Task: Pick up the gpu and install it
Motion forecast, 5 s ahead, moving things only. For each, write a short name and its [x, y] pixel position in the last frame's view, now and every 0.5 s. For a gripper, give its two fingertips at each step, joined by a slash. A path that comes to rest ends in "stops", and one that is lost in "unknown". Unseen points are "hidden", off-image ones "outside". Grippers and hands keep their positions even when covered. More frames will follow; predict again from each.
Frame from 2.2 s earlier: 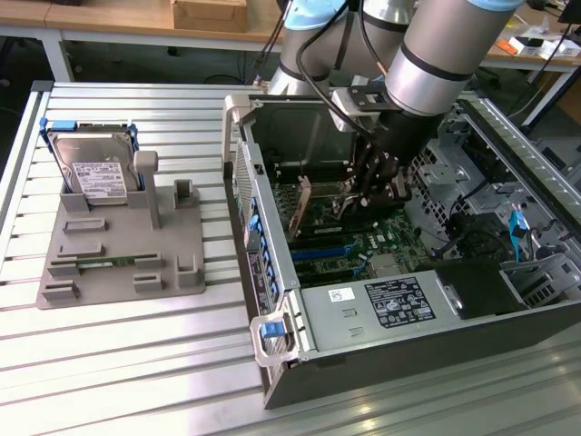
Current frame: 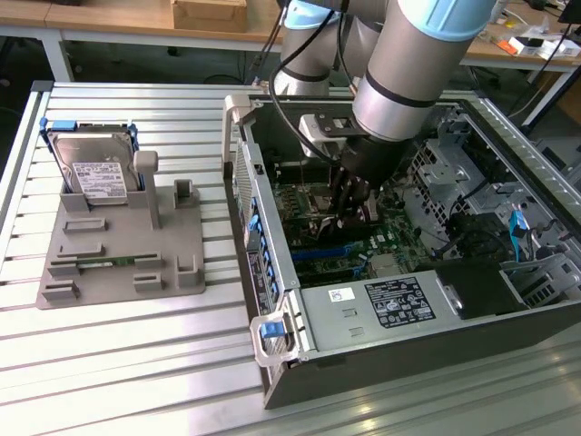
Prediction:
graphics card with black heatsink: [328, 231] [328, 233] [328, 235] [328, 237] [328, 238] [328, 239] stops
gripper: [332, 223]/[336, 233] [331, 227]/[335, 237] [330, 229]/[334, 239] [330, 230]/[334, 239] [330, 231]/[334, 240] [330, 233]/[333, 242] [329, 235]/[332, 244] [328, 236]/[332, 245] stops

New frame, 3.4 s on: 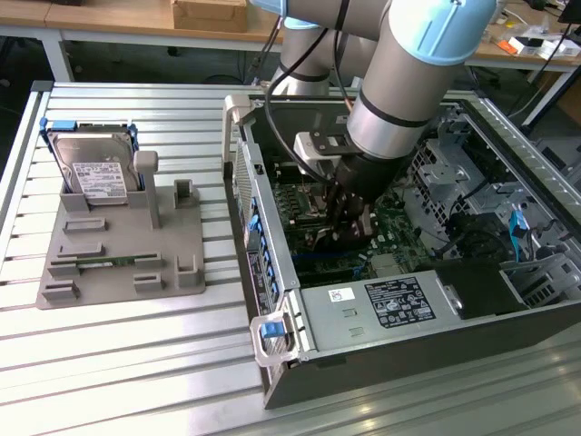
gripper: [329, 235]/[332, 245] [328, 236]/[332, 246] [328, 236]/[332, 246] [327, 237]/[331, 247] [328, 225]/[334, 242] [331, 216]/[333, 221] [346, 214]/[346, 215] [352, 201]/[352, 202] [352, 202]/[352, 202] [334, 213]/[334, 213] [324, 222]/[324, 223]

